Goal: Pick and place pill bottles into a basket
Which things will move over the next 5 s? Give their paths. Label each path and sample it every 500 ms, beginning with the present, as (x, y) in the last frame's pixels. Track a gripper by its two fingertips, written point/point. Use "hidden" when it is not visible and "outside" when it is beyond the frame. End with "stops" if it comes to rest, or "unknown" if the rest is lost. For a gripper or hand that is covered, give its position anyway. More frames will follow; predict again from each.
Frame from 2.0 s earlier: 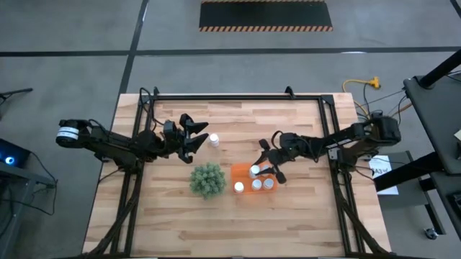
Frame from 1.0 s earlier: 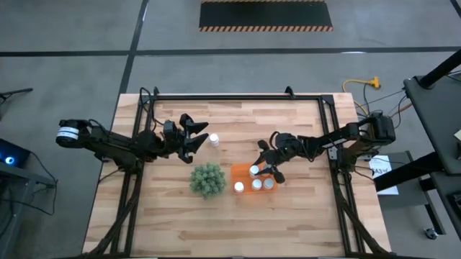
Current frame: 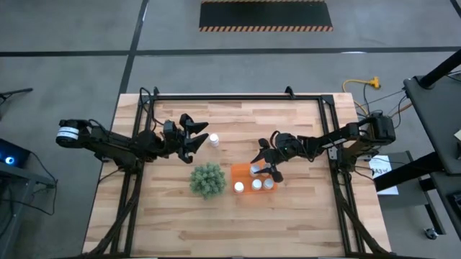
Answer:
robot's left gripper: (208, 123)/(208, 132) (208, 123)/(208, 132) (209, 124)/(210, 134) (198, 125)/(199, 134) (196, 126)/(197, 135) (198, 121)/(201, 129) (201, 119)/(206, 127) (203, 121)/(207, 129) (203, 124)/(208, 131) stops
robot's right gripper: (253, 172)/(250, 163) (250, 170)/(246, 160) (244, 158)/(243, 148) (257, 154)/(256, 144) (277, 150)/(277, 140) (281, 151)/(281, 141) (282, 153)/(282, 143) (291, 155)/(291, 145) (292, 154)/(292, 144) (292, 152)/(292, 142) (289, 156)/(289, 146)

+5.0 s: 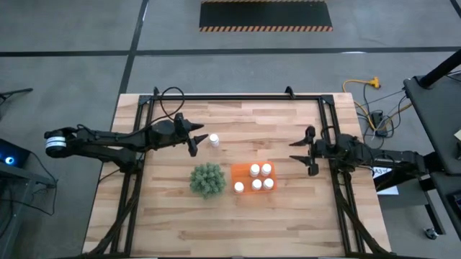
white pill bottle: (214, 140) (214, 140) (214, 140) (214, 140) (214, 140) (214, 140) (214, 140) (214, 141) (216, 142) (218, 143) (222, 145)
robot's left gripper: (204, 125)/(208, 133) (206, 128)/(209, 137) (213, 135)/(216, 143) (214, 132)/(217, 141) (213, 131)/(216, 139) (212, 129)/(217, 141) (213, 131)/(218, 142) (214, 130)/(219, 141) (215, 132)/(218, 139) (219, 134)/(221, 139) (223, 138)/(225, 144)

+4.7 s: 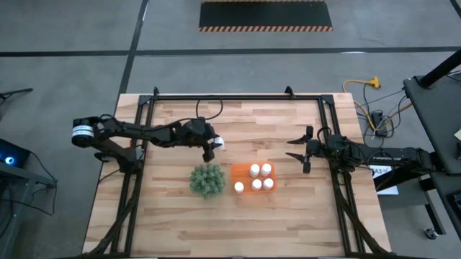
white pill bottle: (219, 143) (224, 147) (227, 151) (230, 154) (236, 159) (243, 164) (246, 168) (245, 169) (243, 170) (240, 170) (239, 171)
robot's left gripper: (220, 136)/(222, 142) (224, 139)/(226, 146) (227, 143)/(229, 150) (230, 147)/(231, 154) (232, 150)/(233, 157) (238, 157)/(239, 164) (248, 161)/(249, 168) (246, 163)/(248, 170) (244, 163)/(247, 169) (239, 162)/(243, 168) (238, 164)/(242, 170)

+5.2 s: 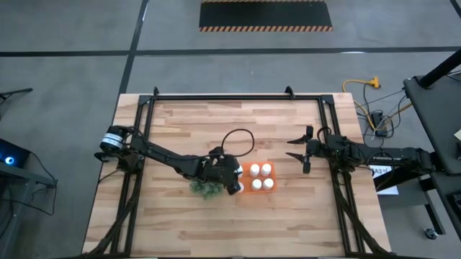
robot's left gripper: (239, 164)/(242, 170) (239, 164)/(242, 172) (240, 163)/(245, 173) (243, 159)/(244, 171) (243, 159)/(245, 171) (236, 163)/(233, 175) (206, 150)/(204, 163) (183, 148)/(180, 160) (178, 147)/(175, 160) (185, 153)/(183, 164) (186, 156)/(185, 168)

